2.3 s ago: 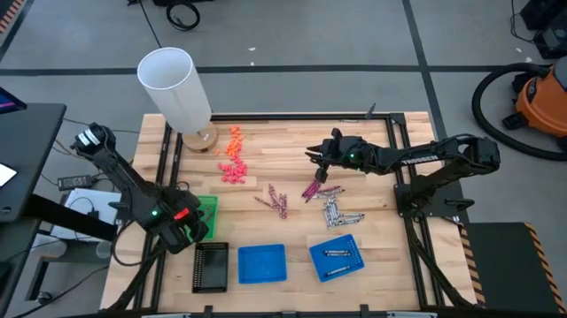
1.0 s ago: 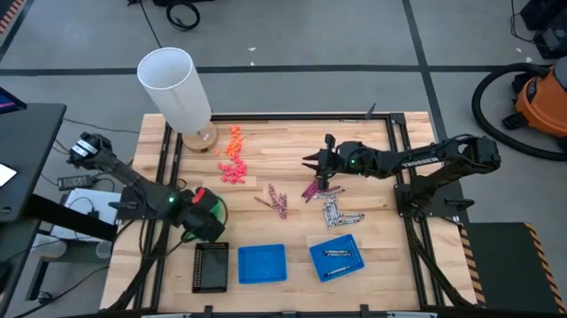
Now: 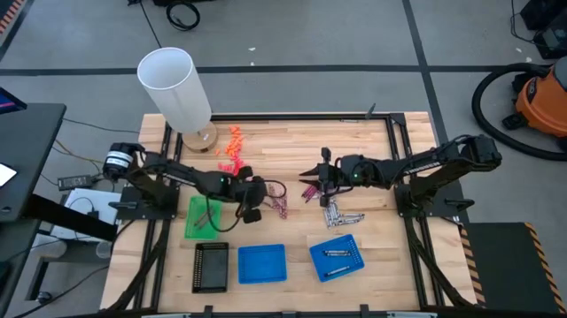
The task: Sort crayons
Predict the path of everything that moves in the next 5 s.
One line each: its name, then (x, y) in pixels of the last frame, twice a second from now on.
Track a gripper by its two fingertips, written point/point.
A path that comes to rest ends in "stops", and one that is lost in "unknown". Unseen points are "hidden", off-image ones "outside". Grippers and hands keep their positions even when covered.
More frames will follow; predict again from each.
pink crayon: (264, 202) (264, 202) (264, 202) (262, 204) (257, 218) (261, 243) (263, 256) (261, 261) stops
robot's left gripper: (261, 192)/(262, 198) (264, 197)/(264, 202) (260, 202)/(260, 207) (257, 206)/(257, 207) (253, 214)/(253, 215) (259, 245)/(259, 246) (260, 258)/(260, 258) (265, 248)/(265, 253) (276, 212)/(275, 217) (278, 198)/(277, 203) (282, 198)/(280, 202)
robot's right gripper: (299, 180)/(299, 176) (299, 186)/(299, 182) (299, 186)/(299, 182) (299, 186)/(299, 182) (299, 186)/(300, 182) (300, 185)/(300, 181) (300, 185)/(300, 181) (300, 185)/(300, 181) (300, 185)/(300, 181) (308, 185)/(308, 181) (312, 181)/(312, 178)

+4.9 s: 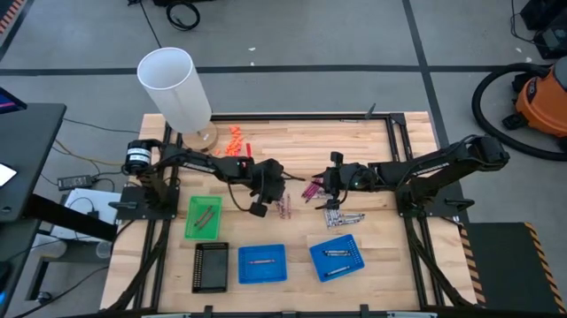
pink crayon: (276, 200) (276, 200) (276, 199) (275, 198) (269, 209) (263, 235) (262, 255) stops
pink crayon: (282, 206) (282, 206) (280, 204) (275, 203) (271, 204) stops
robot's left gripper: (281, 197)/(280, 201) (282, 199)/(279, 205) (279, 201)/(278, 204) (277, 204)/(276, 205) (274, 206)/(273, 207) (268, 239)/(268, 240) (266, 259)/(266, 260) (267, 257)/(266, 263) (271, 242)/(270, 249) (275, 219)/(274, 225) (277, 203)/(276, 209)

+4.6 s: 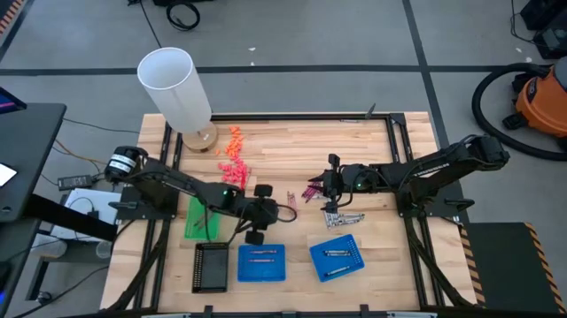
pink crayon: (261, 261) (261, 261) (261, 261) (261, 261) (261, 261) (261, 261) (261, 261) (261, 261) (261, 267) (259, 276) (259, 276)
pink crayon: (270, 204) (270, 204) (270, 204) (269, 205) (269, 206) (268, 214) (268, 229) (261, 258) stops
robot's left gripper: (276, 215)/(275, 221) (276, 202)/(275, 208) (276, 201)/(275, 207) (272, 201)/(270, 207) (267, 204)/(266, 205) (267, 204)/(267, 204) (268, 228)/(267, 228) (259, 257)/(259, 258) (262, 239)/(261, 245) (248, 185)/(250, 190) (248, 176)/(251, 180)

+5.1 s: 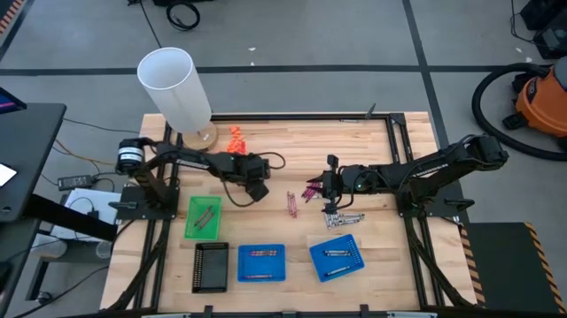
robot's left gripper: (252, 177)/(255, 180) (246, 171)/(250, 175) (248, 176)/(250, 179) (253, 181)/(253, 181) (256, 182)/(256, 182) (263, 215)/(263, 215) (264, 254)/(264, 255) (263, 255)/(263, 261) (272, 245)/(270, 252) (283, 213)/(282, 221) (290, 194)/(290, 201)
robot's right gripper: (307, 187)/(307, 183) (306, 187)/(306, 183) (306, 188)/(306, 184) (306, 188)/(306, 184) (306, 188)/(306, 184) (306, 188)/(306, 184) (306, 188)/(306, 184) (306, 188)/(306, 184) (306, 188)/(306, 184) (310, 190)/(310, 186) (320, 192)/(321, 188)

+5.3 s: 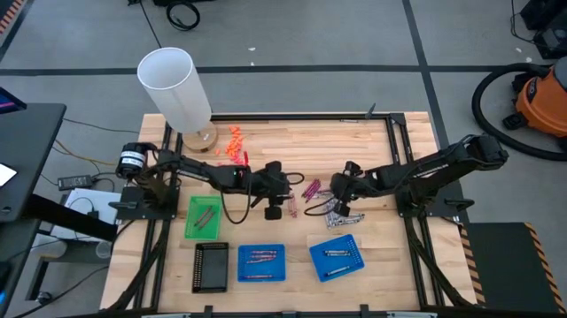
gray crayon: (326, 195) (326, 195) (325, 196) (325, 196) (322, 197) (312, 198) (297, 197) stops
gray crayon: (351, 220) (351, 220) (351, 220) (352, 221) (354, 226) (357, 232) stops
robot's left gripper: (292, 191)/(292, 198) (296, 206)/(295, 213) (292, 205)/(292, 212) (290, 203)/(290, 210) (289, 203)/(289, 210) (286, 200)/(286, 207) (298, 197)/(298, 205) (301, 192)/(302, 203) (305, 188)/(306, 197) (306, 193)/(306, 194) (296, 197)/(296, 199)
robot's right gripper: (331, 192)/(332, 188) (341, 205)/(342, 202) (322, 200)/(323, 196) (318, 201)/(319, 198) (319, 201)/(319, 201) (308, 199)/(308, 198) (295, 198)/(295, 196) (292, 193)/(292, 191) (292, 191)/(292, 190) (292, 191)/(292, 190) (300, 195)/(300, 189)

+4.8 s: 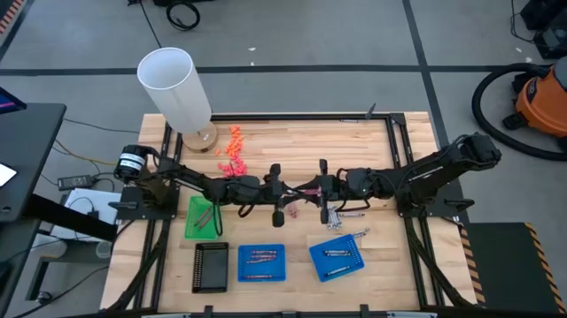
gray crayon: (294, 193) hidden hidden hidden hidden hidden (223, 266) stops
robot's left gripper: (304, 194)/(304, 196) (268, 227)/(268, 229) (222, 269)/(222, 271) (211, 270)/(213, 271) (207, 270)/(212, 276) (225, 254)/(227, 260) (241, 227)/(241, 235) (259, 181)/(260, 189) (262, 176)/(263, 184) stops
robot's right gripper: (294, 195)/(294, 189) (310, 183)/(311, 177) (307, 181)/(308, 175) (302, 177)/(303, 171) (299, 178)/(300, 172) (308, 171)/(309, 165) (332, 150)/(335, 146) (347, 131)/(350, 128) (344, 124)/(347, 120) (346, 123)/(349, 119) (350, 127)/(354, 122)

